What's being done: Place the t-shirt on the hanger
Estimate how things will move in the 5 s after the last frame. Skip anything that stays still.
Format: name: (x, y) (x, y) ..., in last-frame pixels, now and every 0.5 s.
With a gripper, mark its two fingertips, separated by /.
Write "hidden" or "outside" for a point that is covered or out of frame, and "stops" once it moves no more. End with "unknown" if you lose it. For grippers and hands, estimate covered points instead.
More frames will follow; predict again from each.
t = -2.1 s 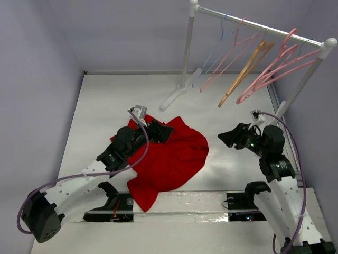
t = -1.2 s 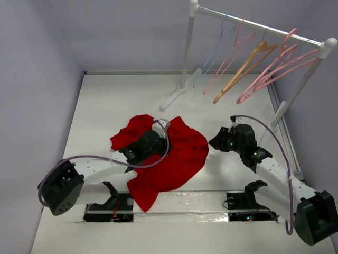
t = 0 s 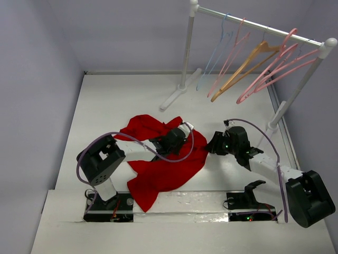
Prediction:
red t-shirt: (161, 156) (161, 156) (159, 155) (158, 153) (157, 151) (157, 151) (155, 151) (152, 150) stops
robot's left gripper: (177, 144)/(179, 145) (180, 139)/(182, 140) (178, 139)/(179, 140) (169, 131)/(173, 133) (178, 131)/(189, 137) (188, 131)/(191, 133) (173, 123)/(174, 124) (144, 121)/(145, 121) (157, 129)/(159, 130) (166, 126)/(168, 126) (171, 124)/(172, 125)
robot's right gripper: (204, 147)/(208, 148) (202, 149)/(207, 149) (198, 142)/(199, 142) (200, 126)/(200, 126) (201, 126)/(201, 126) (200, 127)/(200, 127) (195, 129)/(195, 129) (167, 112)/(167, 112) (182, 124)/(187, 122) (189, 117)/(191, 116) (223, 71)/(223, 71)

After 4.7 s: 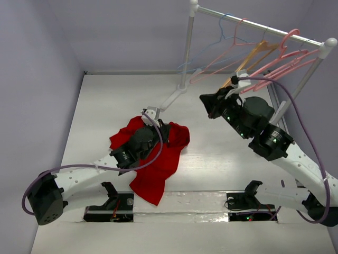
thick pink plastic hanger: (275, 67) (273, 68) (272, 69) (273, 69) (273, 69) (274, 70) (271, 69) (273, 67) (272, 69) (261, 85) (253, 99)
robot's right gripper: (201, 94)/(201, 94) (244, 65)/(249, 66) (254, 65)/(258, 66) (259, 70)/(264, 72) (261, 75)/(272, 80) (262, 78)/(268, 80) (268, 81)/(268, 81) (269, 78)/(269, 78) (271, 80)/(271, 80) (259, 97)/(259, 97) (256, 105)/(256, 105)

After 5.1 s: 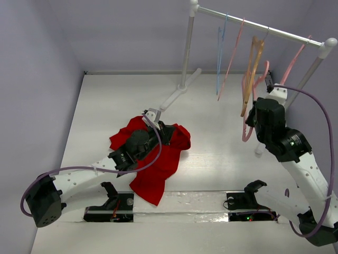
red t-shirt: (152, 152) (152, 151) (152, 151) (152, 151) (152, 149) (153, 148) (153, 143) (151, 130) (146, 108) (148, 108) (148, 113)
thick pink plastic hanger: (252, 102) (227, 126) (215, 133) (211, 127) (206, 132) (194, 133) (176, 124) (156, 105) (144, 81) (158, 88) (158, 94)
robot's left gripper: (174, 126)/(175, 126) (175, 123)/(176, 124) (167, 115)/(169, 115) (157, 109)/(159, 109) (159, 105)/(161, 105) (162, 106)/(164, 106) (158, 108)/(160, 108) (154, 108)/(156, 108) (146, 108)/(151, 109) (138, 85)/(150, 83) (140, 68)/(152, 64)
robot's right gripper: (253, 110)/(253, 110) (235, 133)/(235, 133) (223, 146)/(223, 146) (227, 137)/(227, 137) (221, 142)/(221, 142) (211, 141)/(211, 141) (186, 135)/(186, 135) (170, 118)/(170, 118) (155, 102)/(155, 102) (171, 108)/(171, 108) (171, 113)/(171, 113)

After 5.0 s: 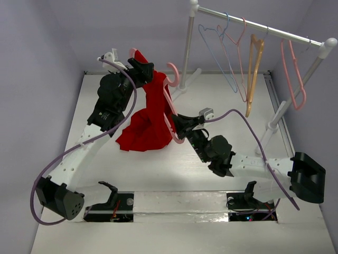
red t-shirt: (148, 113) (147, 114) (147, 114) (147, 115) (147, 118) (148, 118) (148, 118) (147, 118) (146, 118) stops
thick pink plastic hanger: (158, 94) (154, 97) (154, 98) (154, 98) (153, 97) (155, 95) (153, 96) (153, 94) (148, 94) (145, 97) (145, 99)
robot's left gripper: (140, 68)/(152, 64) (145, 66)/(154, 63) (133, 71)/(145, 66) (138, 71)/(148, 66) (148, 79)/(154, 76) (148, 80)/(158, 76) (146, 78)/(156, 72) (151, 77)/(153, 75) (147, 80)/(149, 78) (145, 82)/(147, 81) (145, 84)/(147, 83)
robot's right gripper: (171, 113)/(171, 113) (167, 115)/(167, 115) (167, 115)/(167, 115) (166, 116)/(166, 116) (162, 113)/(162, 113) (163, 111)/(163, 111) (162, 113)/(162, 113) (161, 114)/(161, 114) (156, 121)/(163, 117) (175, 123)/(175, 123) (163, 126)/(169, 119)

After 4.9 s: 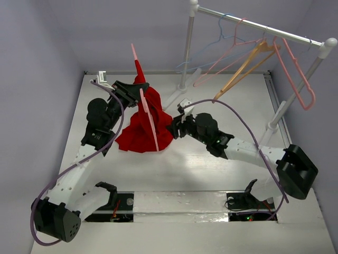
red t-shirt: (146, 120) (145, 121) (143, 116) (141, 112) (143, 120) (144, 130) (146, 134) (147, 136) stops
thick pink plastic hanger: (145, 99) (144, 99) (140, 91) (136, 83) (135, 92) (135, 105) (137, 111) (140, 116) (141, 118) (142, 120) (145, 123)
robot's left gripper: (145, 84)/(147, 83) (145, 85)/(147, 83) (140, 75)/(141, 74) (133, 66)/(135, 64) (128, 70)/(130, 68) (132, 87)/(134, 85) (140, 96)/(141, 94) (142, 100)/(144, 98) (142, 100)/(143, 99) (142, 101)/(144, 100) (146, 109)/(147, 108)
robot's right gripper: (165, 126)/(172, 119) (161, 124)/(162, 124) (162, 136)/(162, 136) (162, 143)/(162, 143) (158, 147)/(158, 147) (160, 147)/(166, 142) (153, 139)/(161, 132) (150, 132)/(154, 128) (149, 135)/(153, 130) (150, 132)/(150, 132) (154, 109)/(154, 109)

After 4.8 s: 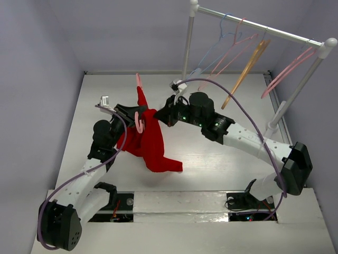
red t-shirt: (147, 136) (149, 140) (150, 143) (150, 143) (151, 144) (152, 144) (153, 143) (154, 142) (156, 142) (159, 143) (160, 144)
thick pink plastic hanger: (144, 122) (146, 124) (148, 126) (148, 128) (149, 128) (149, 128) (150, 128) (155, 129) (159, 130) (165, 130) (169, 129)
robot's left gripper: (144, 107)/(145, 105) (148, 111)/(150, 110) (151, 118)/(153, 116) (151, 118)/(152, 116) (149, 117)/(150, 115) (149, 118)/(151, 116) (147, 117)/(148, 115) (141, 105)/(146, 100) (141, 103)/(142, 102) (138, 99)/(139, 98) (140, 97)/(144, 94)
robot's right gripper: (153, 115)/(153, 115) (155, 112)/(155, 112) (160, 122)/(170, 118) (156, 143)/(165, 137) (152, 157)/(162, 151) (153, 150)/(156, 147) (156, 144)/(156, 144) (167, 145)/(167, 145) (170, 148)/(170, 148) (176, 147)/(176, 147) (178, 147)/(178, 147)

